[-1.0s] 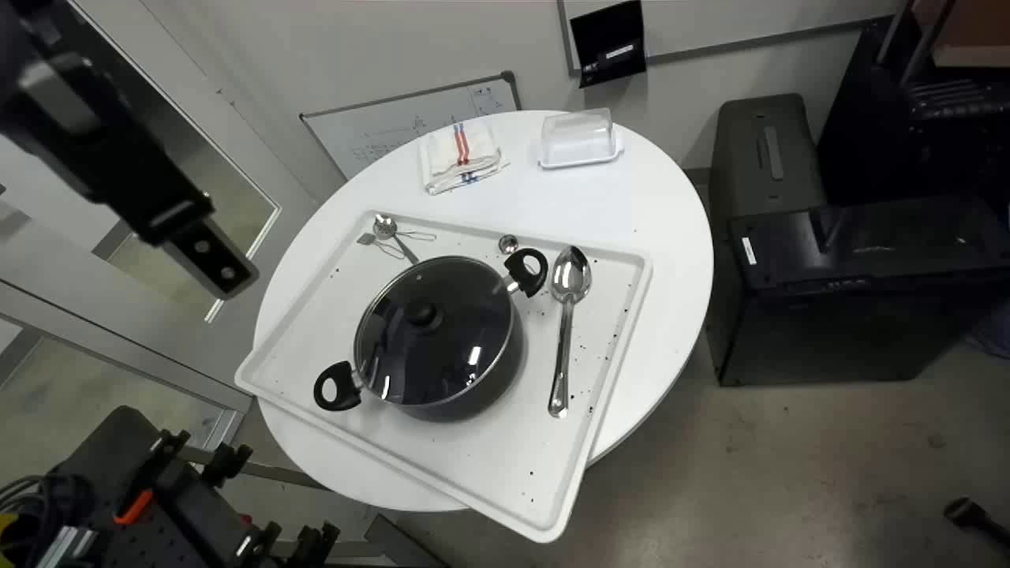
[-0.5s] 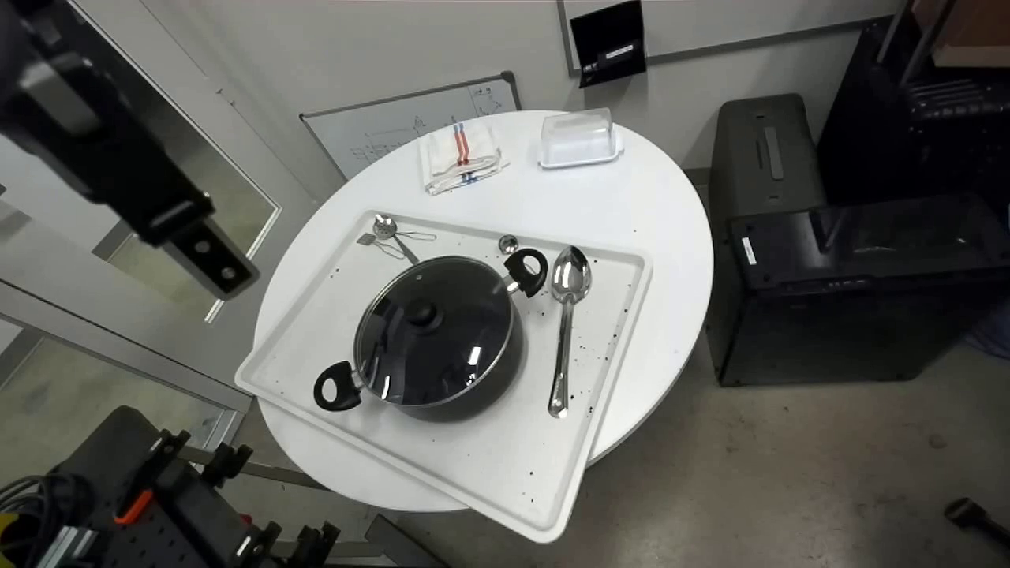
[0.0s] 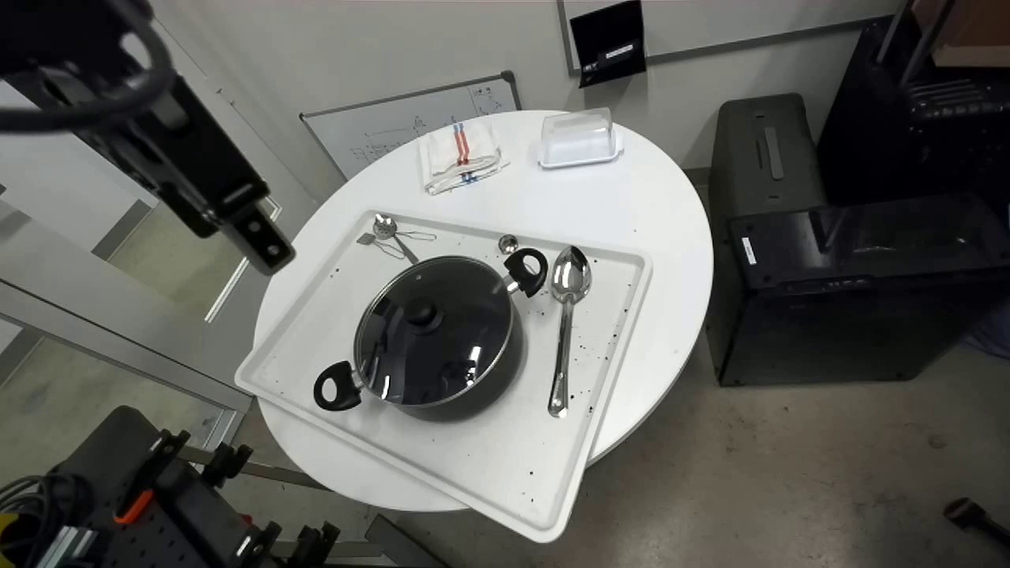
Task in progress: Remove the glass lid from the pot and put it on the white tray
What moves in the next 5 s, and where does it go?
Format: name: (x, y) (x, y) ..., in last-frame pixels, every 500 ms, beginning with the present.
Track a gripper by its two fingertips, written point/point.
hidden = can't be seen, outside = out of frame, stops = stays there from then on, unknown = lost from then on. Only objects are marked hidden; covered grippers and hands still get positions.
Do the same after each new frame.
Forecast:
glass lid with black knob: (434, 330) (434, 330) (434, 330) (434, 330) (434, 330) (434, 330) (437, 330) (439, 330) (438, 323) (428, 305) (396, 290)
gripper: (283, 268)/(224, 236) (354, 251)/(289, 242) (406, 272)/(343, 271) (434, 292)/(375, 294) (447, 308)/(391, 313) (457, 310)/(402, 317) (451, 314)/(415, 319) (448, 312)/(418, 317) (446, 305)/(416, 310) (436, 282)/(406, 289) (407, 266)/(378, 277)

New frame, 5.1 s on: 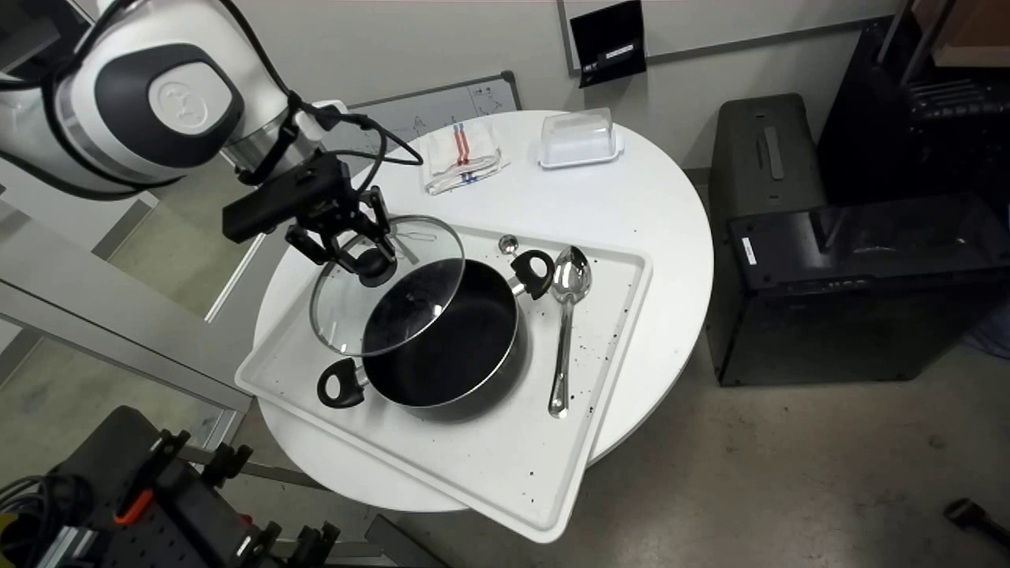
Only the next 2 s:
glass lid with black knob: (387, 286) (345, 280) (327, 287) (338, 299) (353, 312)
gripper: (394, 261)/(366, 274) (347, 252)/(323, 271) (327, 261)/(306, 282) (337, 276)/(317, 294) (355, 289)/(336, 306)

